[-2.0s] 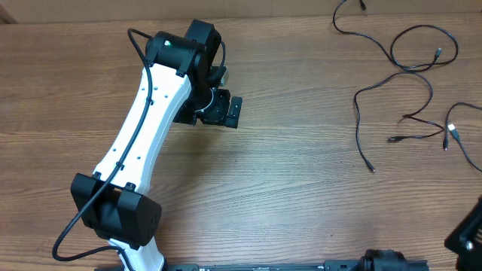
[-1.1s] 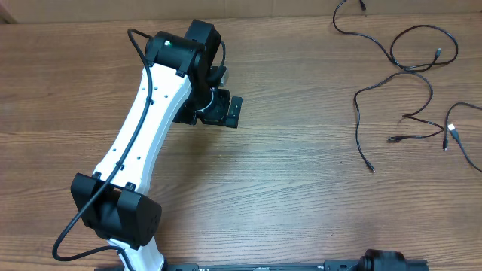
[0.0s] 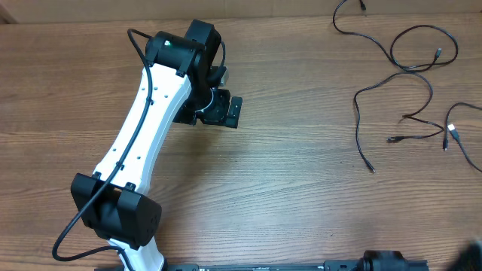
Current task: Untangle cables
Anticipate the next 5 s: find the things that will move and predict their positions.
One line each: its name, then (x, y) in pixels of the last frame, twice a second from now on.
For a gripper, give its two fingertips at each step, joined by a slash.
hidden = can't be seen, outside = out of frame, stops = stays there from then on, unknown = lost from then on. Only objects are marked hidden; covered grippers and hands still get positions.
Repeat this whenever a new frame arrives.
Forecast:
robot's left gripper: (198, 123)/(237, 126) (198, 123)/(237, 126) (198, 123)/(237, 126) (198, 123)/(237, 126) (198, 123)/(237, 126) (198, 123)/(237, 126) (198, 123)/(237, 126) (198, 123)/(237, 126) (194, 119)/(233, 123) (107, 124)/(157, 116) (64, 238)/(131, 245)
robot's right gripper: (480, 240)/outside (390, 144)/(427, 144) (366, 143)/(398, 148) (369, 145)/(401, 154) (370, 145)/(401, 154) (370, 145)/(403, 154) (358, 149)/(401, 150) stops

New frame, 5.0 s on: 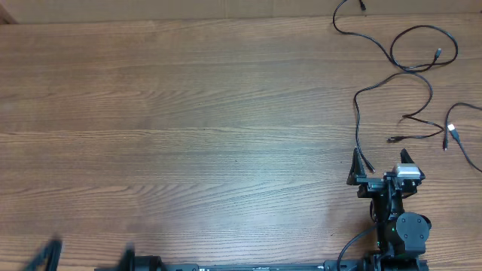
robot's left gripper: (64, 238)/(131, 245) outside outside outside outside outside (81, 193)/(140, 197) (125, 150)/(169, 153) (137, 157)/(177, 160) stops

